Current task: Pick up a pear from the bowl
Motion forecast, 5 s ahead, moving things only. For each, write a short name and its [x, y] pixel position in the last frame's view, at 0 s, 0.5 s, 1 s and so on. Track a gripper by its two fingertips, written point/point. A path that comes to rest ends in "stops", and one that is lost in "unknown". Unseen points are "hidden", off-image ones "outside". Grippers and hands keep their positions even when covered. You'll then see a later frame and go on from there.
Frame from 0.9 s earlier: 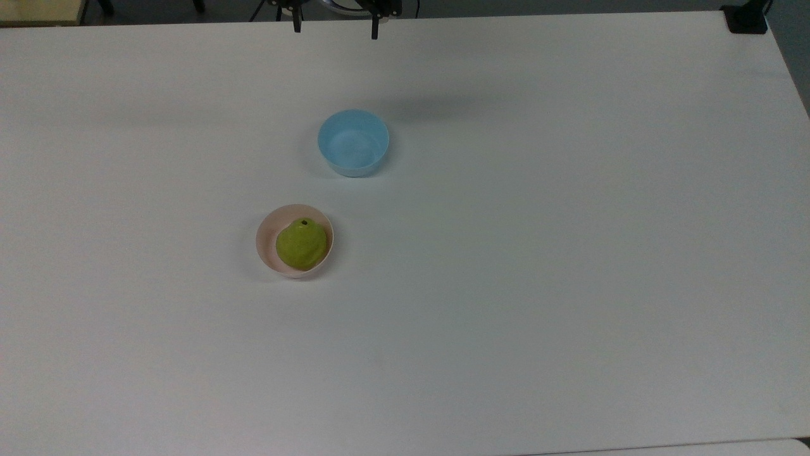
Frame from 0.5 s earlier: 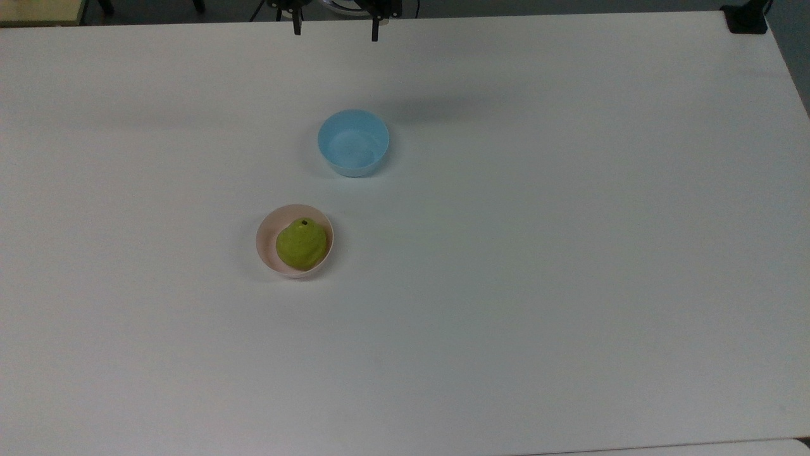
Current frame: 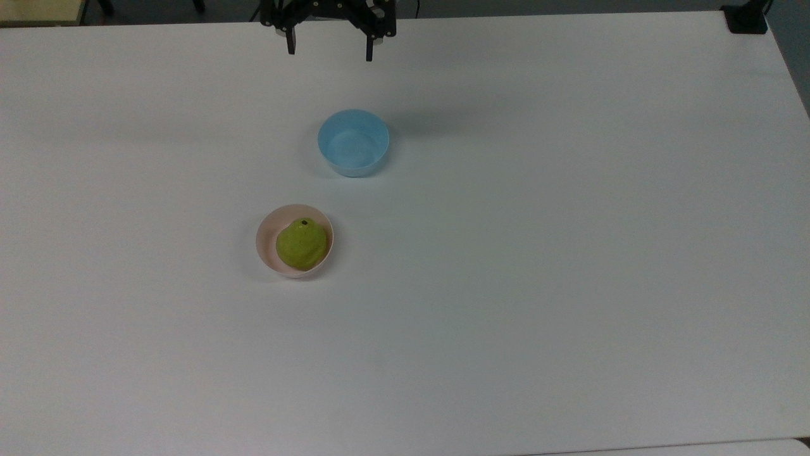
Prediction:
green pear: [301, 243] [301, 243] [301, 243] [301, 243] [299, 244] [296, 244] [279, 231] [220, 212] [186, 233] [169, 246] [169, 247]
gripper: [295, 50]/[365, 56] [263, 125]/[330, 131] [262, 194]/[323, 199] [270, 230]/[326, 234] [276, 239]/[319, 242] [277, 241]/[316, 244] [268, 222]/[309, 226] [198, 204]/[241, 210] [151, 232]/[191, 239] [135, 233]/[188, 243] [165, 212]/[229, 223]

